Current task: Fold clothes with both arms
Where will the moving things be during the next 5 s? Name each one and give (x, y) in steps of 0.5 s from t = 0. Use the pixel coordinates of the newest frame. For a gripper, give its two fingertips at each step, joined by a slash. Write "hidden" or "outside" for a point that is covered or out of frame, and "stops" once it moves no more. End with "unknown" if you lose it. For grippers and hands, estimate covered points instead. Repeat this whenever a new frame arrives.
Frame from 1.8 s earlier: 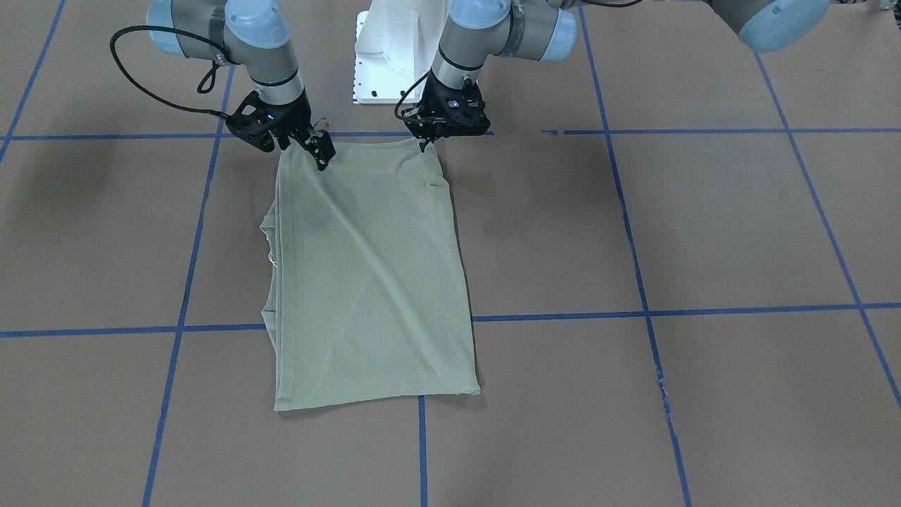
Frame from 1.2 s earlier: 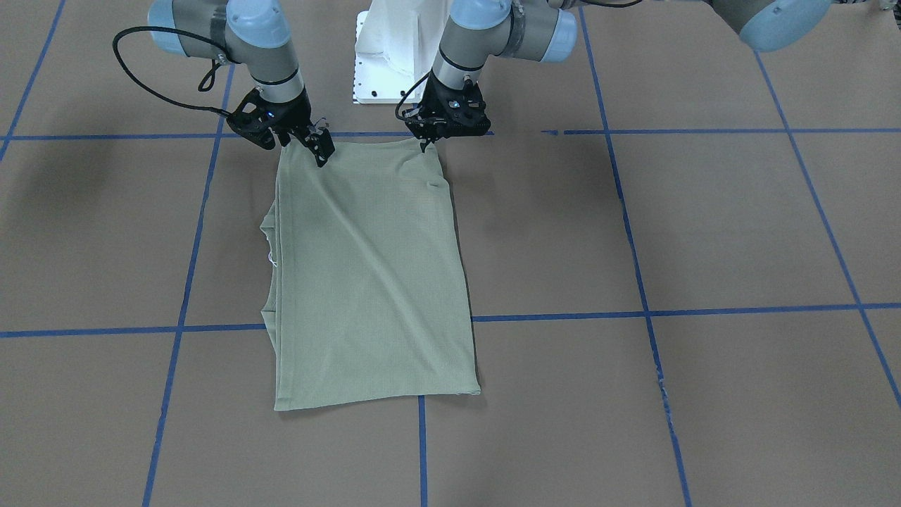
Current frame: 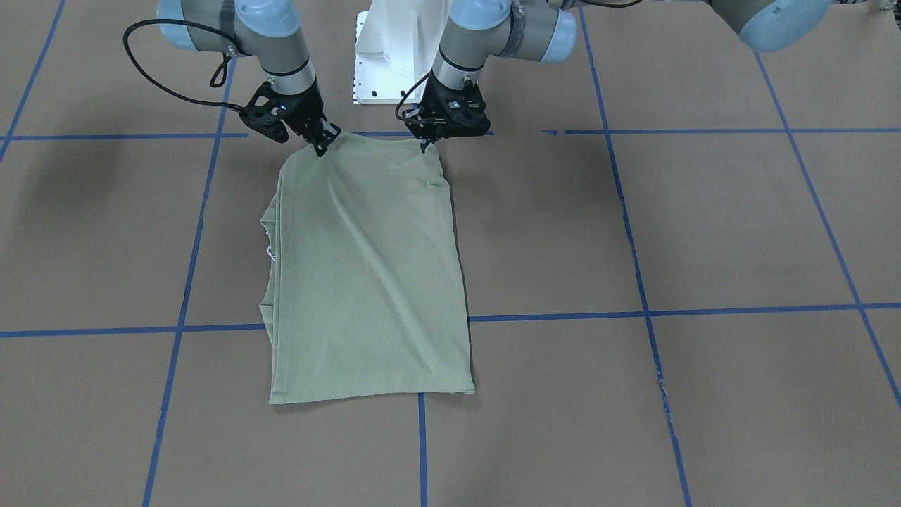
light green shirt: (366, 275) (367, 272) (378, 238) (391, 201) (393, 201) (391, 218) (389, 237) (387, 248) stops
robot's left gripper: (424, 150)/(423, 150) (432, 142)/(431, 142) (444, 110)/(443, 110) (462, 67)/(462, 67) (451, 67)/(450, 67) (451, 139)/(450, 139) (449, 196)/(448, 196) (454, 262)/(452, 262) (511, 300)/(474, 308) (539, 281)/(488, 287) (589, 269)/(538, 269)
robot's right gripper: (323, 154)/(320, 152) (327, 148)/(325, 146) (352, 116)/(350, 115) (361, 77)/(358, 76) (360, 98)/(357, 97) (346, 163)/(343, 161) (345, 204)/(343, 202) (331, 254)/(328, 251) (308, 300)/(271, 277) (303, 295)/(259, 273) (366, 248)/(316, 242)

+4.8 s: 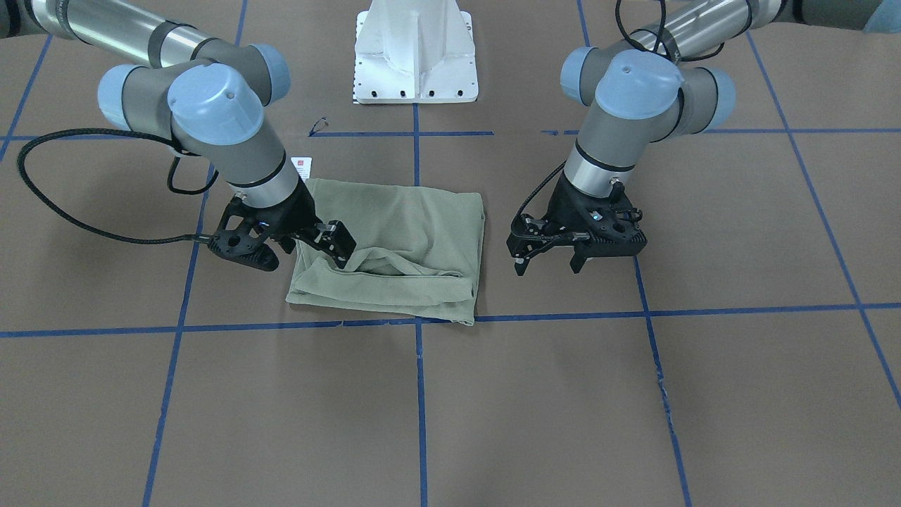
light green shirt: (386, 249) (384, 253) (383, 258) (382, 262) (374, 269) (366, 276) stops
robot's left gripper: (570, 271)/(519, 272) (607, 265)/(555, 265) (612, 260)/(560, 260) (607, 249)/(555, 249) (605, 248)/(553, 247) (623, 245)/(570, 244) (758, 215)/(699, 208) outside/(868, 180) outside outside outside
robot's right gripper: (341, 265)/(293, 251) (391, 229)/(341, 231) (407, 256)/(357, 261) (360, 309)/(309, 314) (327, 338)/(270, 344) (282, 359)/(219, 368) (129, 355)/(58, 372) outside outside outside outside

